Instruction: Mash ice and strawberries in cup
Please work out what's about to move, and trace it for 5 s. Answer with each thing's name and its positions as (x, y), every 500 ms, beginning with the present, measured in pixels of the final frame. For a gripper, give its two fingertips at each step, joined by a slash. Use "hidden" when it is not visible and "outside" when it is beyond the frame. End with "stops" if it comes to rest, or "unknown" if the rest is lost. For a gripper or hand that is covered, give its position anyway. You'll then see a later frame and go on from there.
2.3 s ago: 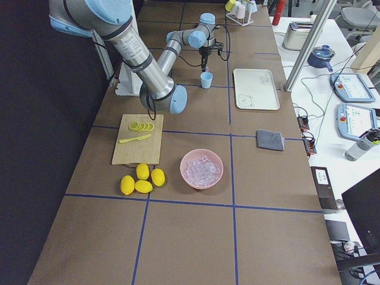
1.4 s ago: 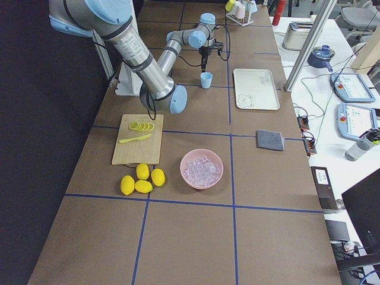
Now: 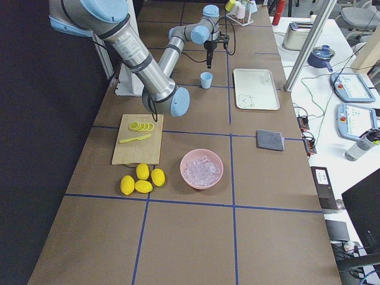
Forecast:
red strawberry: hidden hidden (207, 37) (207, 37) (207, 37) (207, 37) (207, 36) (208, 36) (210, 36) (214, 37) (215, 42)
robot's left gripper: outside outside/(211, 3) (209, 14)/(208, 19) (208, 29)/(208, 34) (208, 34)/(208, 40) (207, 35)/(207, 40) (207, 35)/(207, 40) (207, 37)/(207, 39) (208, 34)/(208, 36) (214, 33)/(215, 35) (212, 45)/(214, 47)
robot's right gripper: (212, 59)/(210, 69) (218, 72)/(220, 83) (226, 92)/(230, 106) (224, 122)/(230, 137) (219, 130)/(225, 147) (219, 130)/(225, 147) (219, 130)/(225, 147) (219, 130)/(224, 147) (219, 132)/(224, 149) (217, 138)/(222, 155) (214, 156)/(220, 175)

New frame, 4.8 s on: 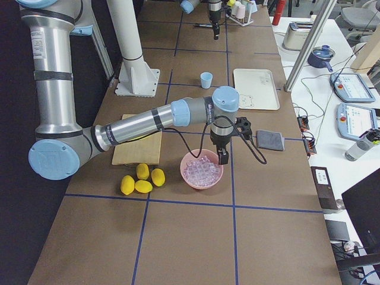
red strawberry: (216, 37) (213, 48) (211, 59) (208, 70) hidden hidden hidden hidden hidden hidden hidden
robot's left gripper: (214, 39)/(215, 41) (213, 52)/(214, 54) (211, 65)/(212, 67) (207, 71)/(208, 73) (206, 71)/(207, 74) (206, 70)/(209, 75) (206, 68)/(209, 74) (213, 58)/(217, 64) (218, 38)/(220, 44) (220, 20)/(219, 26) (217, 15)/(216, 21)
robot's right gripper: (215, 147)/(221, 165) (210, 168)/(215, 189) (203, 179)/(207, 201) (205, 186)/(209, 208) (206, 187)/(210, 210) (206, 187)/(210, 209) (207, 187)/(210, 209) (207, 187)/(211, 209) (212, 182)/(215, 204) (216, 180)/(218, 202) (216, 179)/(218, 201)

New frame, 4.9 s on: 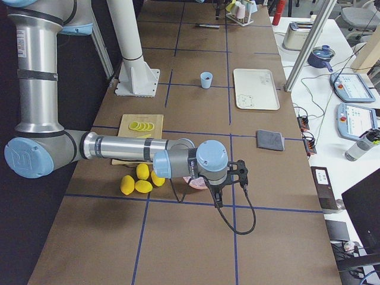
steel muddler with black tip: (207, 26) (207, 26) (207, 26) (207, 26) (207, 26) (207, 26) (207, 26) (209, 25) (217, 20) (224, 16) (227, 18)
robot's left gripper: (218, 15)/(216, 21) (218, 18)/(217, 23) (215, 19)/(215, 24) (213, 20)/(214, 25) (212, 23)/(211, 28) (211, 24)/(211, 29) (211, 26)/(211, 29) (213, 27)/(212, 28) (222, 20)/(221, 21) (234, 12)/(233, 13) (236, 16)/(235, 17)

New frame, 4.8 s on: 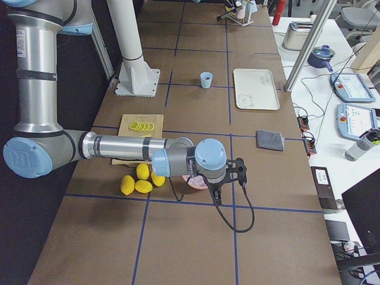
steel muddler with black tip: (229, 14) (225, 25) (217, 31) (208, 38) (208, 47) (210, 50) (211, 53) (213, 55) (213, 58) (213, 60) (213, 62)
robot's left gripper: (237, 11)/(235, 13) (234, 21)/(233, 23) (228, 22)/(226, 23) (214, 32)/(212, 32) (213, 41)/(211, 42) (215, 43)/(213, 44) (217, 45)/(215, 47) (218, 49)/(216, 51) (218, 53)/(216, 54) (218, 55)/(217, 57) (218, 57)/(216, 59)

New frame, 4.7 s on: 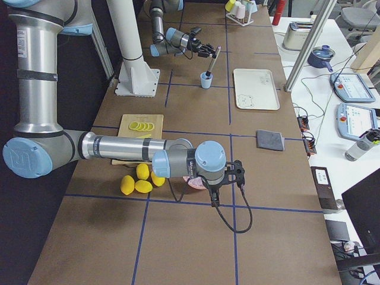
steel muddler with black tip: (213, 61) (213, 63) (212, 65) (212, 66) (212, 65) (212, 63) (214, 56) (218, 48) (223, 41) (228, 35) (225, 27)
robot's left gripper: (218, 56)/(216, 58) (218, 58)/(216, 60) (217, 59)/(216, 61) (217, 60)/(215, 62) (217, 61)/(215, 63) (217, 60)/(215, 62) (218, 53)/(216, 54) (224, 40)/(222, 41) (236, 34)/(234, 35) (239, 32)/(238, 33) (230, 26)/(231, 27)

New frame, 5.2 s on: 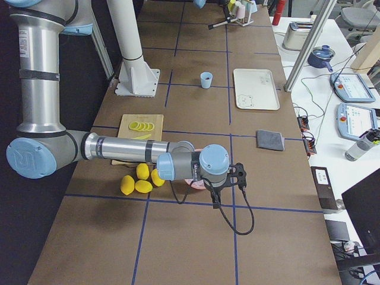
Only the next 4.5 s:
steel muddler with black tip: (222, 23) (216, 22) (210, 21) (207, 21) (207, 21) (207, 23) stops
robot's left gripper: (227, 23)/(227, 24) (217, 22)/(217, 23) (212, 22)/(212, 24) (210, 23)/(210, 25) (211, 22)/(211, 24) (211, 20)/(211, 25) (212, 17)/(211, 24) (213, 4)/(210, 11) outside/(209, 1) outside

